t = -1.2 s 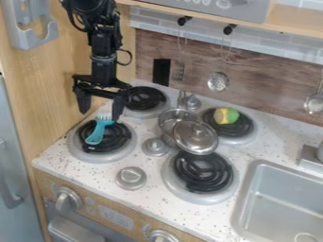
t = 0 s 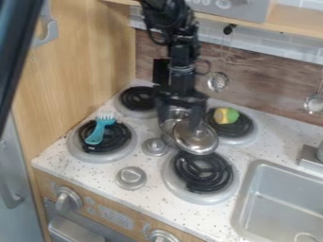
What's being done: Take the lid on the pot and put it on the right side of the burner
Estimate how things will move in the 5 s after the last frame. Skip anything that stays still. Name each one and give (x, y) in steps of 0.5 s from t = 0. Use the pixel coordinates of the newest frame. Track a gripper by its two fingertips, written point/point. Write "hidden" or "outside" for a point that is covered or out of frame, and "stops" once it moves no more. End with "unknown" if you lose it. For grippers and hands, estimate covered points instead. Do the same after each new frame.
silver pot lid: (195, 137) (196, 137) (202, 137) (207, 137) (212, 136) (213, 136) (213, 136) (214, 136) (216, 136) (226, 137) (228, 135)
small steel pot: (179, 127) (179, 127) (179, 127) (179, 127) (179, 127) (179, 127) (179, 127) (179, 127) (180, 127) (184, 119) (182, 120)
black robot gripper: (163, 123)/(193, 130) (178, 130)/(207, 136) (183, 130)/(205, 136) (189, 131)/(204, 135) (195, 131)/(202, 135) (201, 126)/(222, 135) (205, 124)/(234, 137) (206, 128)/(233, 140) (209, 133)/(232, 142) (221, 135)/(229, 138) (223, 133)/(230, 136)

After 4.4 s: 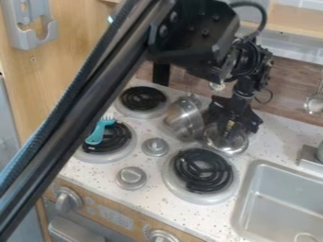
silver pot lid: (226, 138) (227, 135) (229, 132) (199, 151) (186, 164) (185, 168) (185, 175) (195, 167) (198, 162) (195, 166) (195, 166)
black robot gripper: (221, 136)/(229, 139) (222, 134)/(230, 136) (224, 131)/(231, 134) (191, 154)/(199, 156) (180, 166)/(189, 169) (180, 172)/(189, 175) (180, 177)/(189, 180) (190, 170)/(199, 173) (193, 163)/(202, 166) (187, 163)/(202, 168) (185, 147)/(215, 158)

